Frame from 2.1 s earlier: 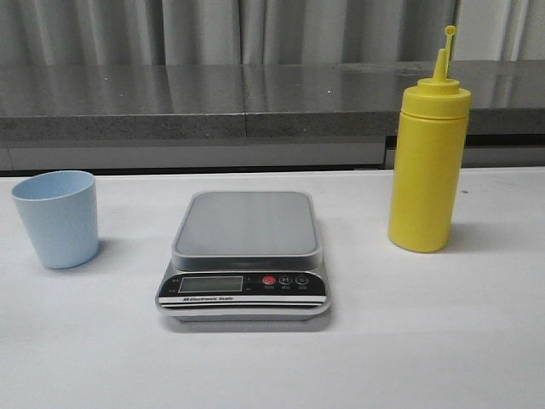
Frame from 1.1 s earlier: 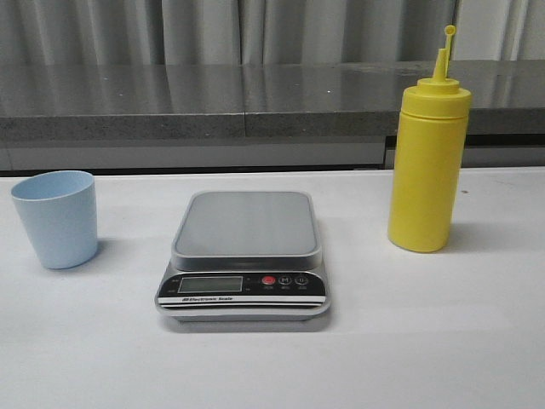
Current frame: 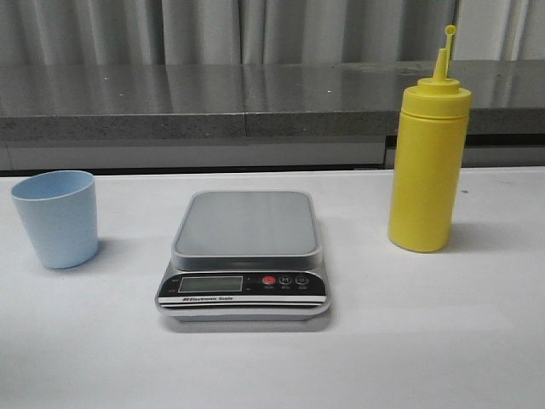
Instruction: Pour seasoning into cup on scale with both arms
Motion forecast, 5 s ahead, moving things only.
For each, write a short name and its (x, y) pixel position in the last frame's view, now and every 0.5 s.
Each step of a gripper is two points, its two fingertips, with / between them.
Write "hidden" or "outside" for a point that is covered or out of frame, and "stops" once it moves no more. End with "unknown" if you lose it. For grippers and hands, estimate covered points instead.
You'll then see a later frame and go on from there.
light blue cup: (58, 219) (58, 219) (58, 219) (62, 214) (107, 168) (181, 128) (222, 173) (224, 181) stops
robot's left gripper: outside outside/(21, 137) (3, 197)/(55, 193) (28, 210)/(38, 209) (59, 151)/(63, 151) (184, 104)/(188, 104) (201, 158)/(206, 159) (191, 147)/(223, 149) (177, 50)/(181, 50) (16, 4)/(16, 4) outside

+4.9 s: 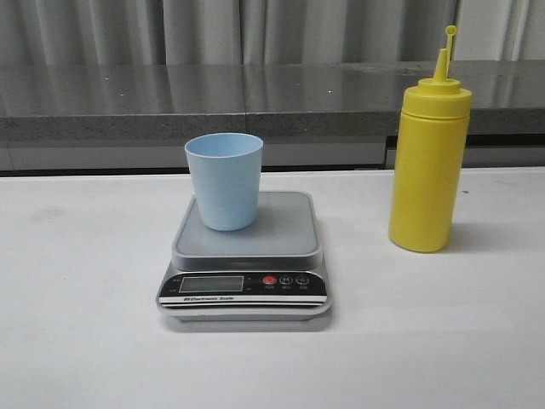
yellow squeeze bottle: (428, 158) (428, 158) (428, 158) (428, 158) (428, 158) (428, 158) (428, 158) (428, 158) (427, 140) (415, 121) (388, 105)
robot's right gripper: outside outside outside outside (490, 114)/outside (435, 157)/(493, 167) (404, 151)/(456, 158) (398, 153)/(441, 159) (398, 136)/(440, 135) (373, 133)/(411, 113) (363, 117)/(380, 73)

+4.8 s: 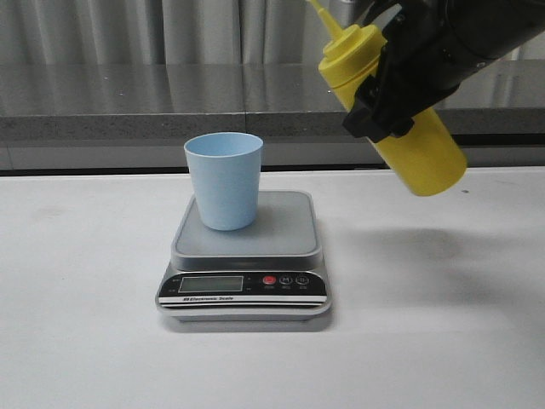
yellow squeeze bottle: (391, 107) (383, 103) (370, 90) (342, 95) (348, 99) (376, 94) (400, 98) (406, 135) (410, 158) (414, 159) (416, 159)
robot's right gripper: (359, 124)/(385, 88) (361, 133)/(363, 85) (351, 121)/(340, 72) (333, 122)/(311, 75) (328, 130)/(320, 80) (349, 85)/(380, 47) (373, 102)/(413, 84) (384, 129)/(424, 120) (381, 154)/(420, 146) (379, 150)/(429, 140) (425, 130)/(484, 120)

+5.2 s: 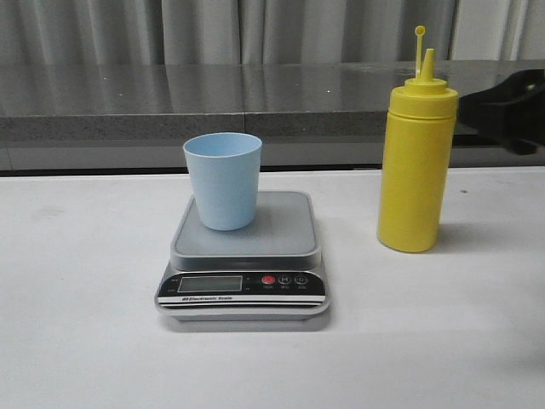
robot's right gripper: (484, 111)/(524, 107) outside outside stops

